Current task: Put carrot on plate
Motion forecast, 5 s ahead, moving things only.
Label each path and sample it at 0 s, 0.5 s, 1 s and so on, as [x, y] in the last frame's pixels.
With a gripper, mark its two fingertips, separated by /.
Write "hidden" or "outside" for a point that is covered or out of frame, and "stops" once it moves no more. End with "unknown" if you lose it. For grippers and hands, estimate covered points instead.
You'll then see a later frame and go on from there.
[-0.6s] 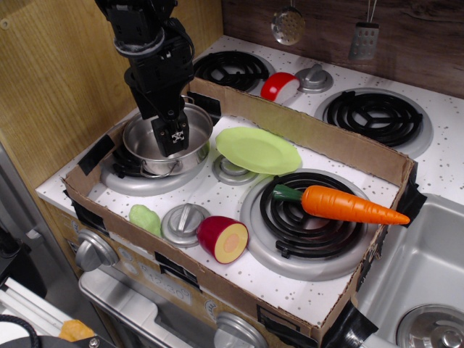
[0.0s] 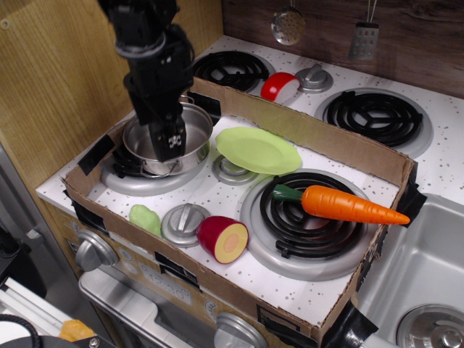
orange toy carrot: [339, 204] [339, 204] [339, 204] [339, 204] [339, 204] [341, 198] [342, 186] [337, 165] [317, 150] [290, 141] [297, 138]
black robot gripper: [170, 158]/[174, 146] [214, 163]/[220, 152] [258, 168]/[266, 159] [301, 191]/[309, 178] [343, 226]/[350, 205] [337, 223]/[346, 202] [335, 215]/[345, 194] [330, 193]/[339, 174] [307, 175]/[318, 157] [281, 167]/[294, 148] [290, 150]/[302, 133]

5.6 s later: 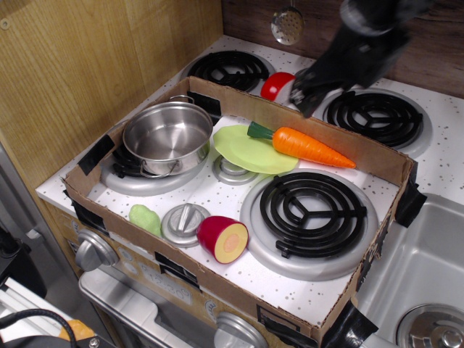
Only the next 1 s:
black robot gripper: [302, 115]/[310, 107] [314, 104]/[322, 101] [334, 128]/[341, 124]

